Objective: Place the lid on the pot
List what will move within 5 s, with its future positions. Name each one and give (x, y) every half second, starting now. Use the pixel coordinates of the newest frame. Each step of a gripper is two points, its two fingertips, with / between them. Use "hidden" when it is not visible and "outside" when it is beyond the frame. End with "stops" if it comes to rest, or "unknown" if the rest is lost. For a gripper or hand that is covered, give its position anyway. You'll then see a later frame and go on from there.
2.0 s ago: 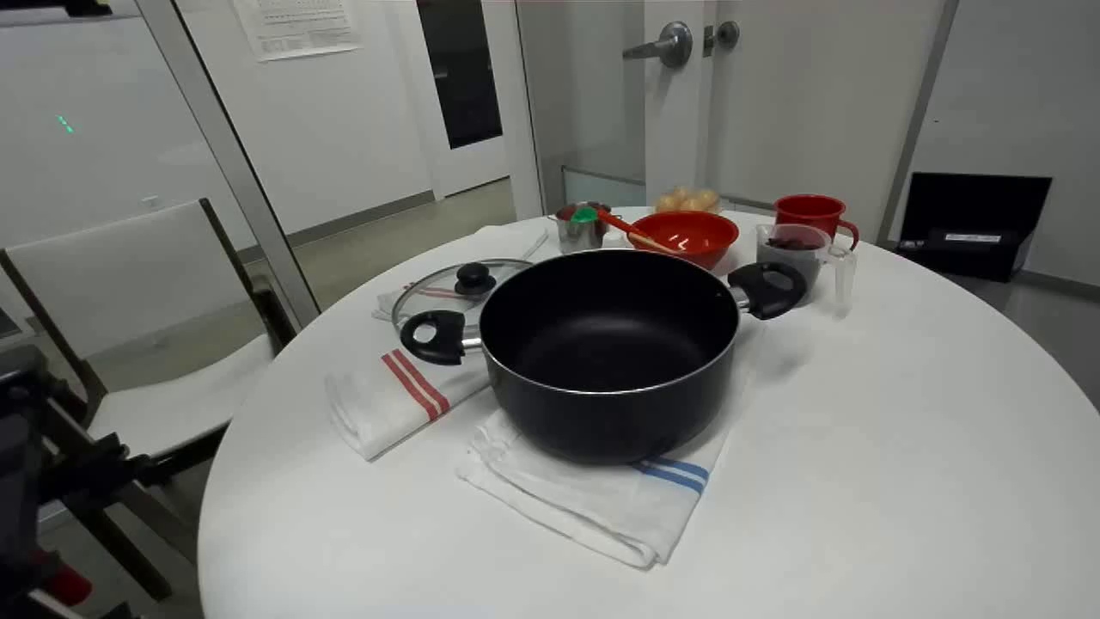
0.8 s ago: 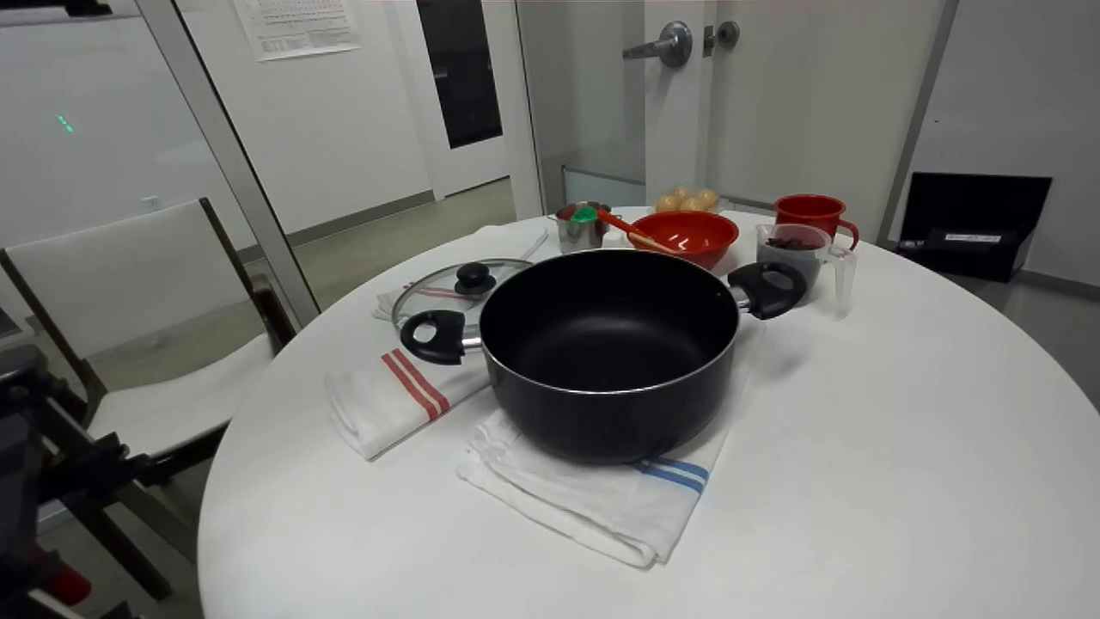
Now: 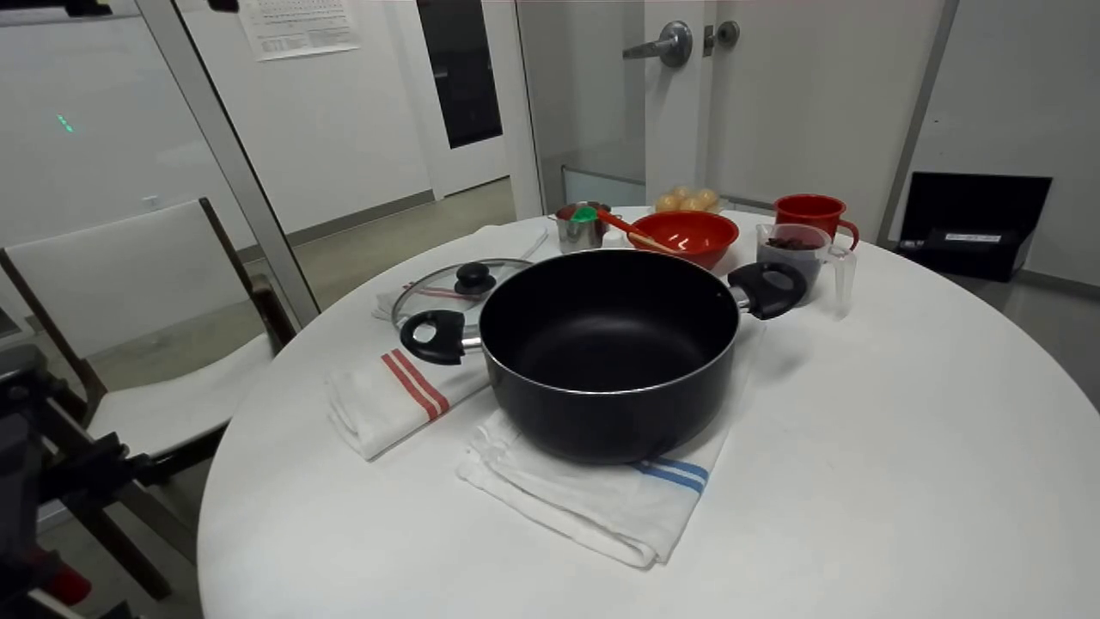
glass pot lid with black knob: (473, 303) (473, 303) (473, 303) (473, 303) (473, 303) (473, 303) (473, 303) (476, 301) (475, 280) (472, 248) (468, 216)
gripper: outside/(237, 11) (375, 95)/(325, 105) (438, 177)/(383, 178) (469, 229)/(412, 227) (485, 257)/(428, 254) (501, 271)/(446, 268) (506, 278)/(451, 274) (505, 283)/(462, 280) (496, 279)/(467, 277) (498, 257)/(468, 256) (483, 198)/(452, 199)

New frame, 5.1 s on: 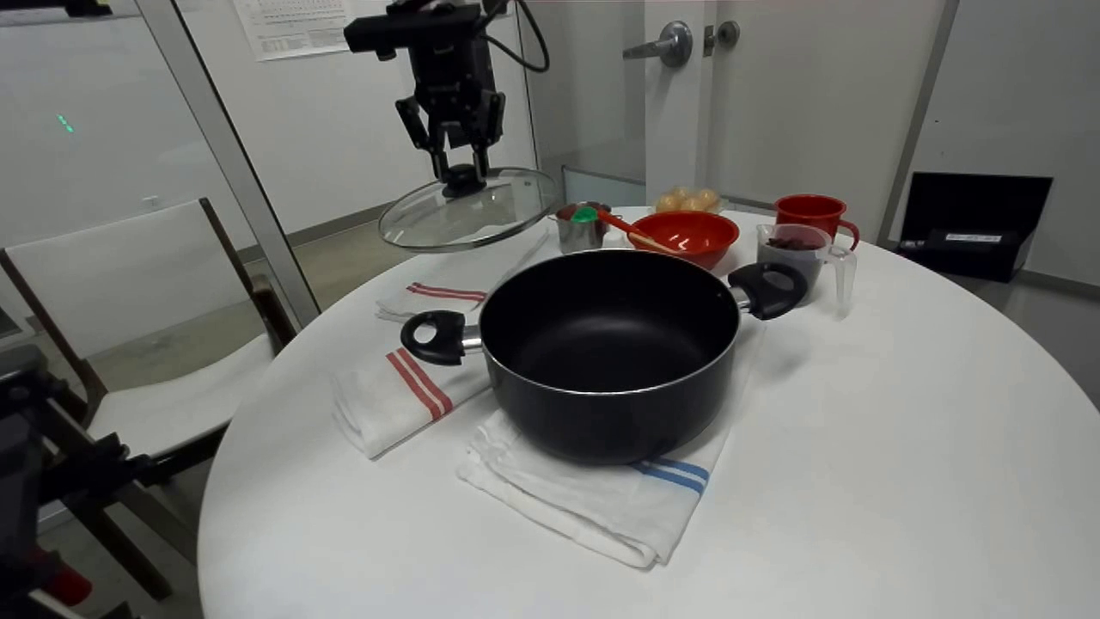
glass pot lid with black knob: (467, 208) (498, 177) (529, 187) (552, 215) (570, 245) (586, 270) (603, 289) (610, 300) (611, 304) stops
gripper: (481, 182)/(449, 183) (507, 139)/(474, 143) (543, 151)/(510, 150) (575, 184)/(545, 175) (590, 216)/(563, 202) (595, 232)/(572, 217) (611, 251)/(591, 235) (619, 269)/(600, 251) (619, 271)/(601, 252) (622, 278)/(606, 256) (621, 282)/(606, 259)

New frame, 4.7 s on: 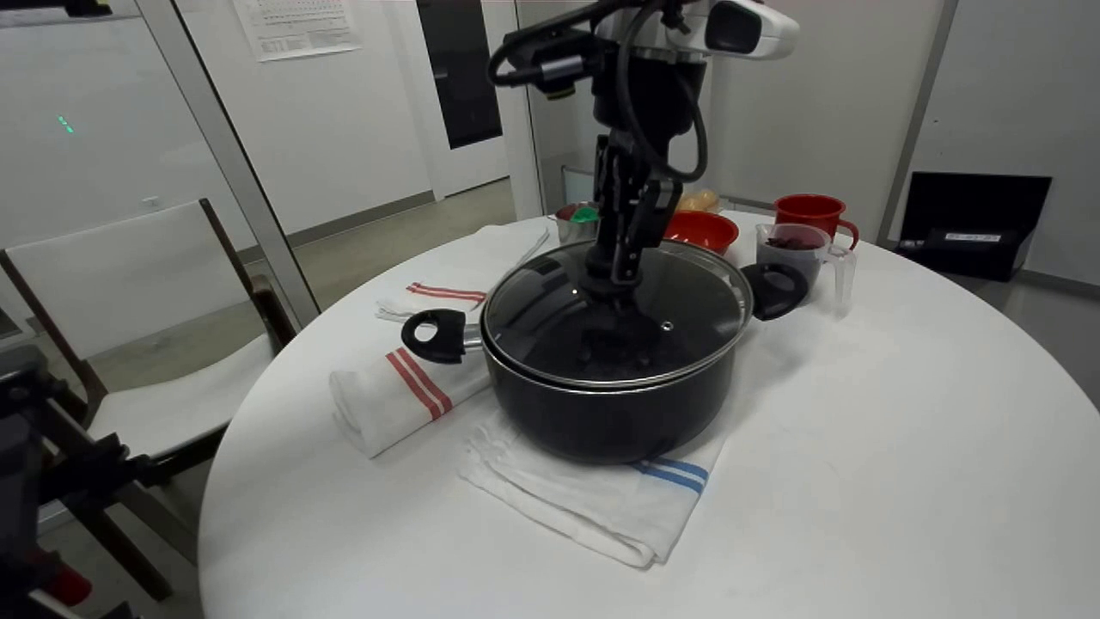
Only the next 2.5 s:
gripper: (622, 282)/(607, 259) (618, 283)/(603, 261) (610, 289)/(596, 266) (608, 291)/(592, 264) (600, 257)/(572, 219) unknown

